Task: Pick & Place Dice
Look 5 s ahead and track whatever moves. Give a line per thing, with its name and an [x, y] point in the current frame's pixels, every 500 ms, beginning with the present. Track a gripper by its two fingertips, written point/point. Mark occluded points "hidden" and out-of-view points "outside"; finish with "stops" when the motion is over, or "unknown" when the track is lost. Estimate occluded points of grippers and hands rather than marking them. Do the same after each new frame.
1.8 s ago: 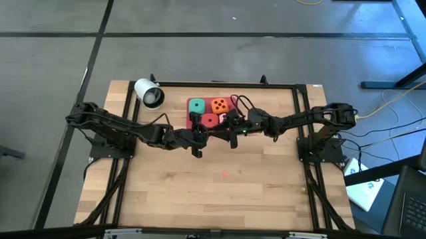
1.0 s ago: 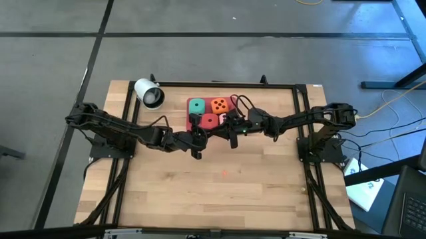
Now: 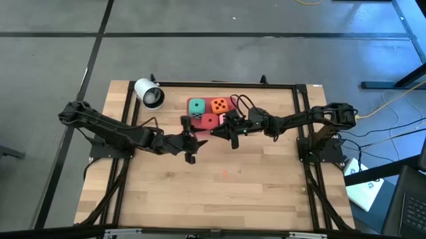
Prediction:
tiny purple die: [210, 132] [214, 129] [223, 120] [234, 107] [237, 97] [233, 97] [231, 101] [230, 104] stops
robot's left gripper: [207, 135]/[207, 145] [192, 130]/[193, 140] [182, 128]/[184, 138] [181, 132]/[183, 142] [182, 133]/[184, 142] [185, 131]/[186, 140] [185, 130]/[187, 139] [186, 127]/[188, 136] stops
robot's right gripper: [210, 132]/[210, 131] [215, 131]/[214, 128] [221, 120]/[221, 118] [235, 106]/[236, 105] [238, 93]/[239, 91] [231, 97]/[231, 96] [230, 103]/[231, 101] [230, 107]/[231, 105] [230, 108]/[231, 106] [229, 110]/[230, 104] [230, 103]/[232, 96]

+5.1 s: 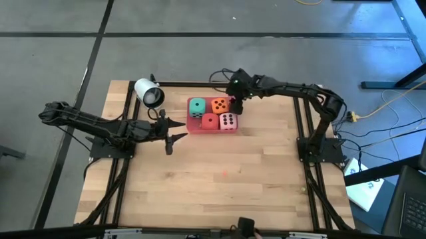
robot's left gripper: [186, 127]/[187, 135] [186, 127]/[187, 135] [185, 126]/[187, 135] [185, 126]/[187, 135] [186, 127]/[188, 135] [200, 134]/[201, 142] [214, 140]/[214, 149] [227, 147]/[228, 156] [234, 151]/[235, 160] stops
robot's right gripper: [230, 101]/[232, 94] [226, 90]/[229, 83] [241, 100]/[243, 92] [257, 120]/[258, 112] [269, 152]/[267, 145] [285, 174]/[284, 168] [300, 180]/[298, 171] [308, 191]/[305, 182] [307, 193]/[302, 184] [298, 186]/[294, 177] [300, 194]/[296, 186]

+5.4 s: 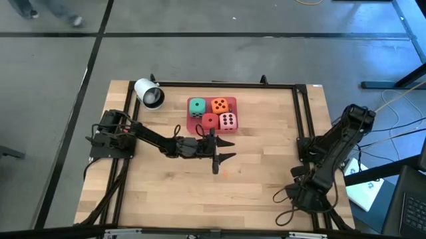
tiny beige die: hidden hidden hidden hidden hidden hidden hidden hidden hidden [229, 149] [224, 139]
robot's left gripper: [234, 151]/[235, 160] [234, 153]/[234, 162] [234, 155]/[234, 164] [233, 155]/[234, 164] [233, 155]/[234, 164] [233, 155]/[234, 164] [233, 155]/[234, 164] [233, 155]/[234, 164] [226, 153]/[226, 162] [218, 148]/[218, 156] [220, 138]/[221, 144]
robot's right gripper: [305, 198]/[301, 190] [306, 197]/[302, 188] [306, 195]/[302, 187] [306, 194]/[303, 188] [305, 192]/[304, 189] [305, 191]/[303, 189] [298, 193]/[297, 191] [277, 184]/[276, 181] [246, 162]/[246, 159] [229, 150]/[229, 147] [223, 141]/[224, 139]

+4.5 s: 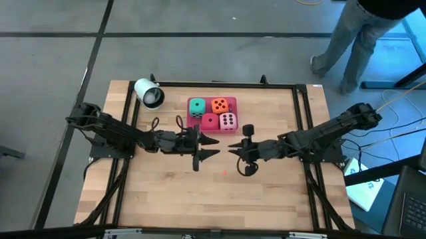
tiny beige die: [229, 149] [224, 139] [222, 137] [218, 138] [218, 134] [219, 133] [218, 134] stops
robot's left gripper: [218, 148]/[218, 156] [220, 138]/[221, 144] [221, 138]/[221, 145] [221, 138]/[221, 144] [221, 139]/[221, 145] [221, 139]/[221, 145] [221, 140]/[221, 143] stops
robot's right gripper: [229, 150]/[229, 147] [223, 141]/[224, 139] [220, 138]/[220, 135] [218, 141]/[218, 138] [218, 134]/[218, 132] [218, 132]/[218, 130] [218, 135]/[218, 132] stops

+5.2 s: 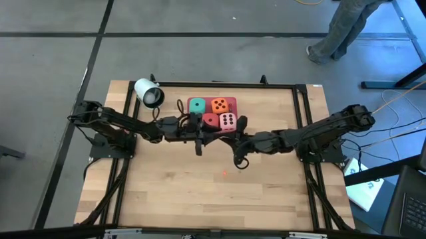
tiny beige die: [218, 136] [220, 134] [220, 133] [220, 133] [220, 133] [219, 131] [219, 130] [213, 124] [204, 123] [200, 122] [200, 121]
robot's left gripper: [222, 135]/[222, 140] [222, 134]/[222, 141] [221, 134]/[222, 141] [221, 133]/[222, 139] [221, 135]/[222, 138] [221, 136]/[222, 137] [220, 131]/[220, 133] [211, 124]/[211, 125] [203, 122]/[204, 123] [194, 119]/[195, 120] [196, 118]/[196, 119]
robot's right gripper: [220, 138]/[220, 135] [219, 134]/[220, 132] [219, 132]/[219, 130] [218, 135]/[219, 132] [218, 135]/[219, 132] [218, 136]/[218, 131] [220, 136]/[221, 125] [235, 133]/[237, 120] [254, 129]/[258, 118] [256, 136]/[258, 125] [257, 138]/[258, 128]

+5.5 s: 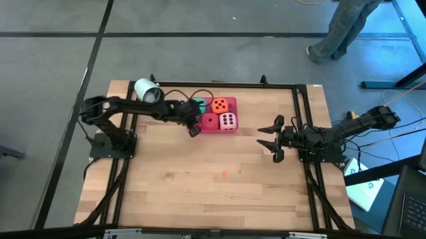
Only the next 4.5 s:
robot's left gripper: [197, 120]/[197, 121] [198, 123]/[198, 124] [196, 122]/[197, 125] [196, 118]/[198, 123] [201, 118]/[203, 123] [193, 128]/[195, 134] [204, 135]/[206, 142] [198, 143]/[198, 150] [190, 145]/[190, 152] [190, 147]/[190, 154]
robot's right gripper: [257, 140]/[258, 130] [257, 141]/[257, 131] [257, 142]/[257, 132] [257, 142]/[257, 132] [256, 141]/[257, 131] [258, 135]/[259, 125] [258, 136]/[259, 127] [259, 138]/[259, 128] [236, 157]/[236, 147] [226, 172]/[226, 162]

